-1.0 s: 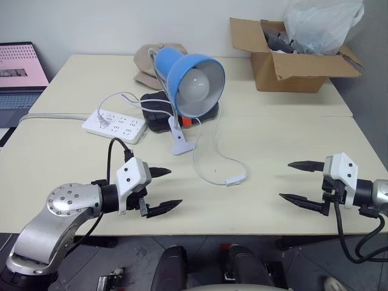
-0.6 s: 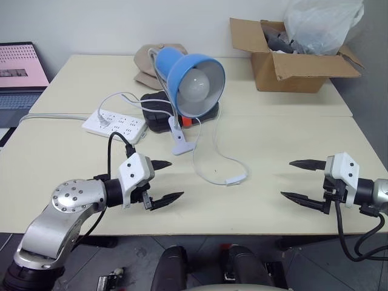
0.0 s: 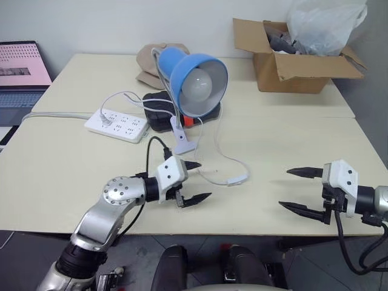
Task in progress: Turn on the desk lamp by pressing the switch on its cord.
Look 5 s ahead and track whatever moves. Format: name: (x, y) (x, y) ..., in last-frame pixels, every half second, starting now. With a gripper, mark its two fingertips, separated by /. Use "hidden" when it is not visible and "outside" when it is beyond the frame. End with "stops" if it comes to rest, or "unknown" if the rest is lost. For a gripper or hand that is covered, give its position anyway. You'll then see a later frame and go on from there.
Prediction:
white lamp cord switch: (237, 180) (237, 180) (237, 180) (234, 178) (218, 173) (215, 173) (215, 173) (217, 172) (222, 164) (227, 156) (229, 157)
left gripper: (202, 165)/(212, 193) (226, 171)/(231, 198) (230, 173)/(233, 189) (229, 177)/(231, 183) (213, 172)/(214, 179) (209, 173)/(212, 179) (209, 172)/(212, 179) (211, 171)/(214, 178) (217, 163)/(219, 170) (222, 156)/(224, 161) (209, 150)/(216, 162)
right gripper: (286, 172)/(278, 202) (292, 179)/(281, 208) (290, 179)/(279, 209) (280, 174)/(270, 203) (237, 161)/(232, 192) (220, 160)/(217, 187) (218, 164)/(216, 185) (220, 168)/(219, 179) (234, 164)/(230, 184) (249, 160)/(241, 189) (261, 156)/(249, 182)

